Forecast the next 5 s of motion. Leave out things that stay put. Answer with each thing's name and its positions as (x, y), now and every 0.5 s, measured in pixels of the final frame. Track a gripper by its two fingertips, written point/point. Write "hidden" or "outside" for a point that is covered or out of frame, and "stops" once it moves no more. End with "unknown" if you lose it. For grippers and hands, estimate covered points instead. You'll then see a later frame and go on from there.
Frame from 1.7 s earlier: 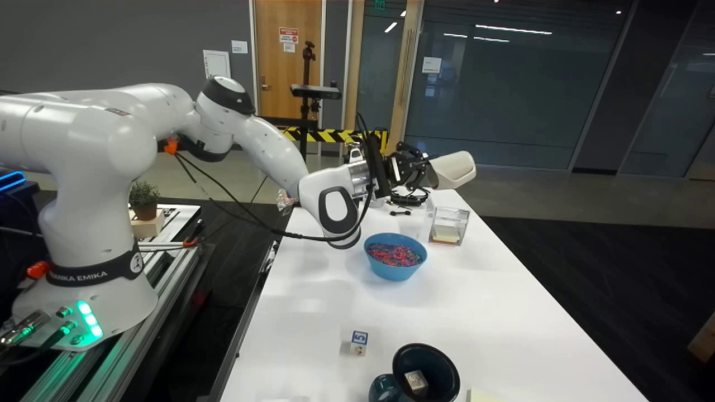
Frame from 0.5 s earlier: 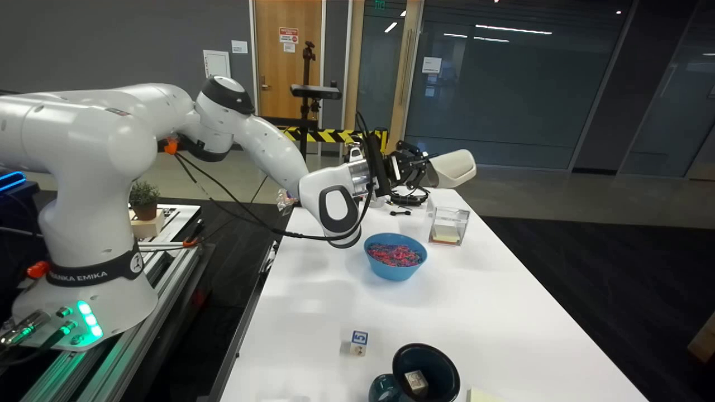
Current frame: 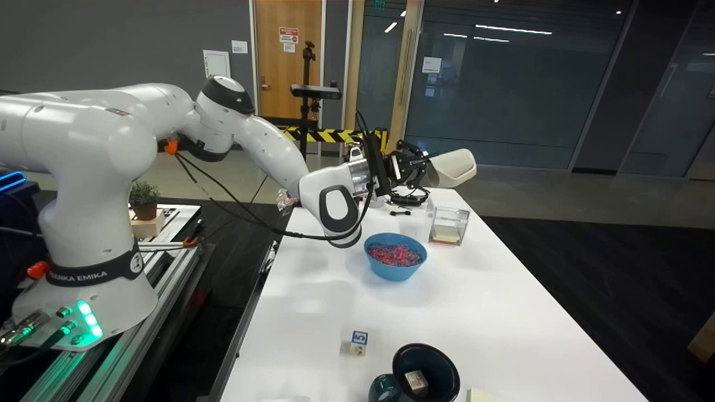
white mug: (452, 169) (452, 173) (459, 186) (475, 199) (476, 221) (468, 233) (458, 239) (444, 248) (438, 254) (447, 264) (450, 275)
gripper: (437, 156)/(438, 158) (437, 158)/(438, 159) (445, 172)/(445, 174) (467, 179)/(466, 181) (479, 202)/(478, 204) (468, 221)/(466, 222) (465, 217)/(464, 218) (451, 238)/(450, 238) (440, 246)/(440, 246) (445, 257)/(445, 256) (447, 265)/(448, 264)

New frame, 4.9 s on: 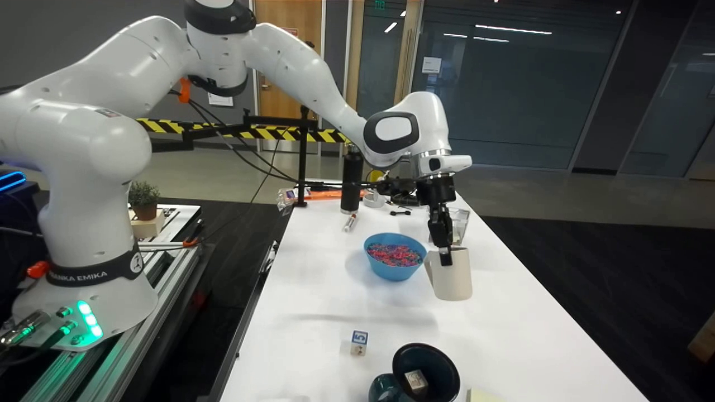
gripper: (448, 265)/(448, 264) (441, 272)/(442, 272) (430, 273)/(431, 272) (432, 266)/(433, 265) (432, 265)/(433, 264) (432, 266)/(434, 265) (431, 266)/(432, 265) (429, 266)/(431, 266) (429, 266)/(431, 266) (428, 266)/(431, 266) (420, 266)/(438, 263)

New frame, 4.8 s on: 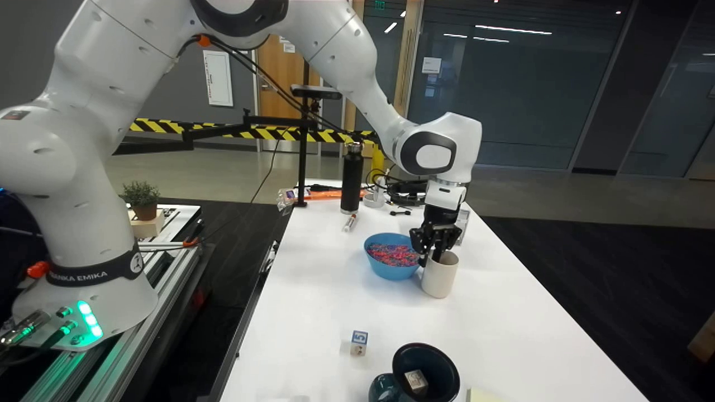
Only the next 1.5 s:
gripper: (423, 266)/(435, 264) (417, 264)/(440, 261) (413, 260)/(442, 256) (407, 250)/(431, 244)

